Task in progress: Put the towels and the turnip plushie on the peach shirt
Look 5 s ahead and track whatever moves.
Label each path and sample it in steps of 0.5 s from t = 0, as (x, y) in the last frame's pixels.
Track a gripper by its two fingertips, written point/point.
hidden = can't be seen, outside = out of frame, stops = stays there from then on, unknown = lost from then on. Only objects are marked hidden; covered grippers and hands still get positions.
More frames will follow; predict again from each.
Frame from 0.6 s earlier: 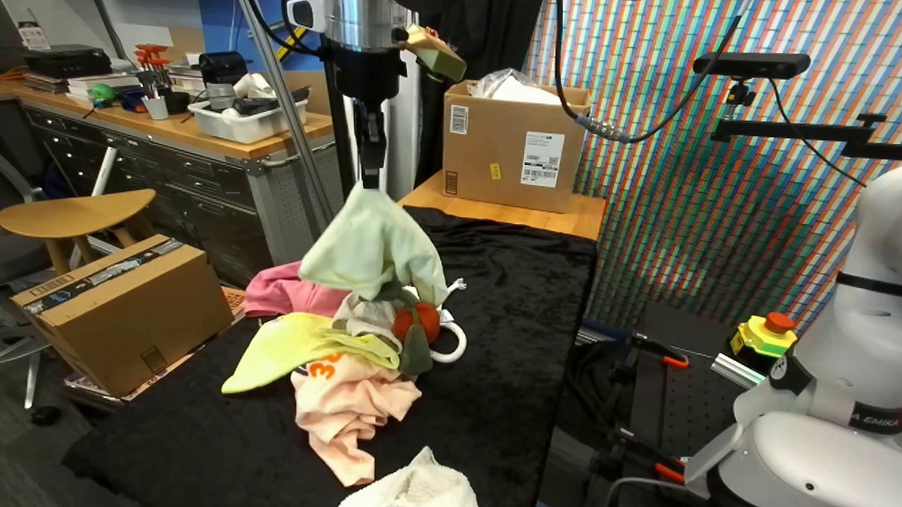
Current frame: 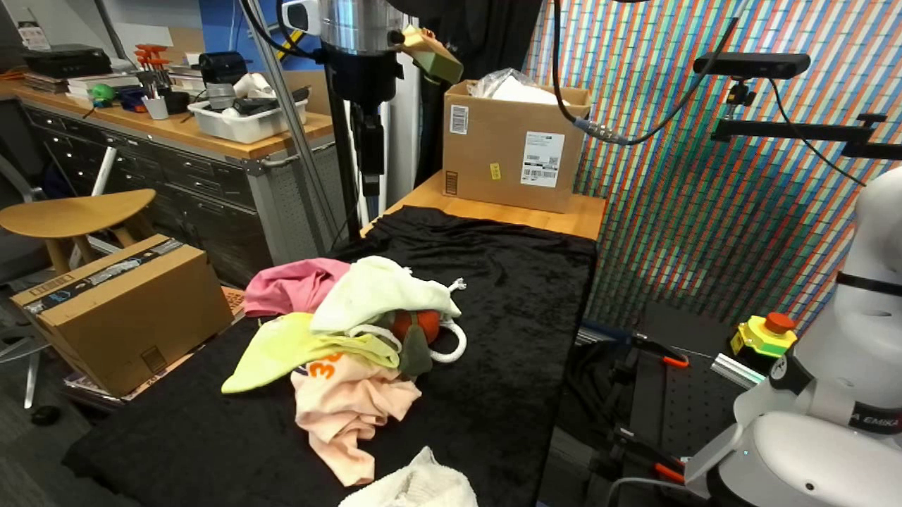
gripper: (364, 164)/(371, 192) (371, 179)/(374, 211) (405, 233)/(408, 267) (427, 293)/(426, 337) (432, 356)/(421, 415) (436, 412)/(422, 485) (436, 467)/outside (420, 498)/outside outside outside outside

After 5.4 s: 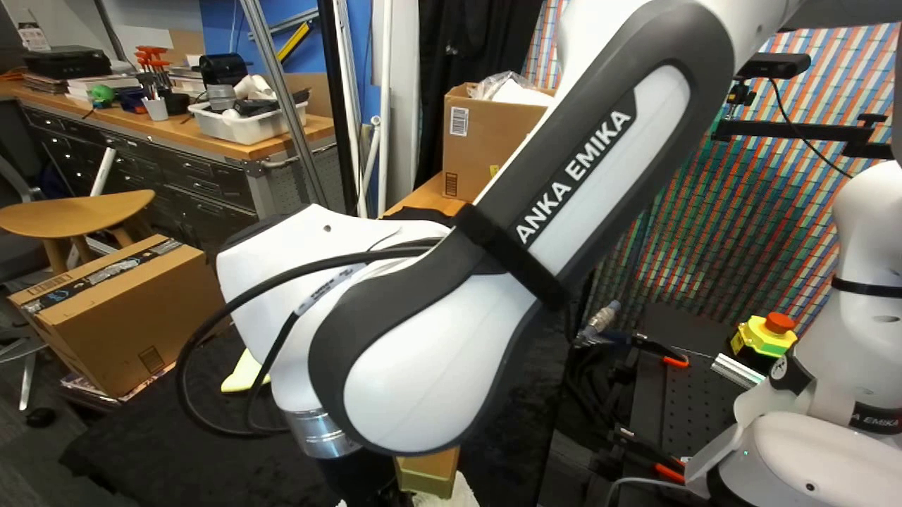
white towel: (414, 493) (391, 476) (382, 428) (393, 361) (395, 327) (392, 343) (390, 351) stops
gripper: outside (373, 464)/(369, 473) (361, 364)/(356, 368) (383, 278)/(379, 280) (392, 241)/(389, 245) (385, 241)/(378, 252) (399, 227)/(376, 257) (445, 217)/(417, 246) (516, 175)/(491, 200) (582, 156)/(559, 177) (616, 162)/(593, 181)

